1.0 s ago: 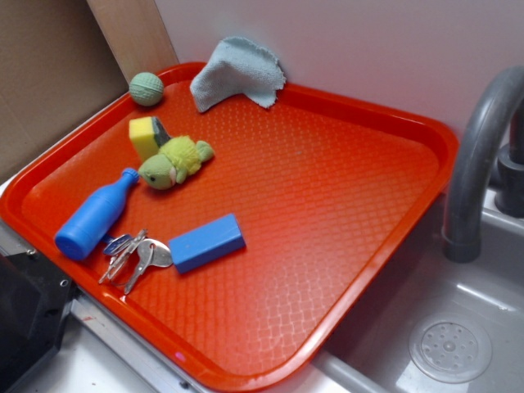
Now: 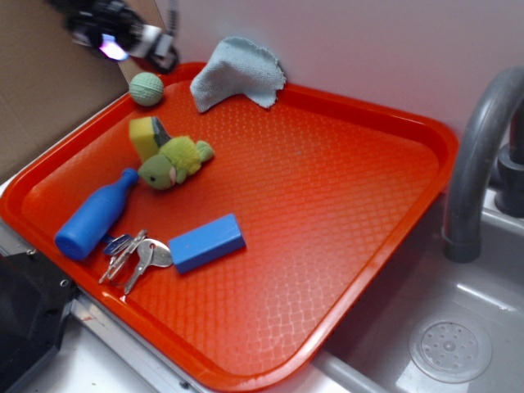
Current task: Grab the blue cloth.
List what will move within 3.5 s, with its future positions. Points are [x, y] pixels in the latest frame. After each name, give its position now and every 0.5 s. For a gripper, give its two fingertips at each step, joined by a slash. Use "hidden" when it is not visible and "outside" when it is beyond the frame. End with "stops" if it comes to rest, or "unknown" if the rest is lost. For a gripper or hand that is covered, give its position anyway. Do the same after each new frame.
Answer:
light blue cloth: [237, 73] [237, 73] [246, 79] [250, 82] [254, 85] [248, 82] [221, 69] [152, 20]
robot's right gripper: [119, 51]/[160, 59] [191, 63]/[229, 76] [223, 77]/[259, 97] [237, 80]/[265, 98] [241, 84]/[255, 93] [242, 85]/[253, 91] [206, 75]/[218, 82] [98, 7]/[109, 13]

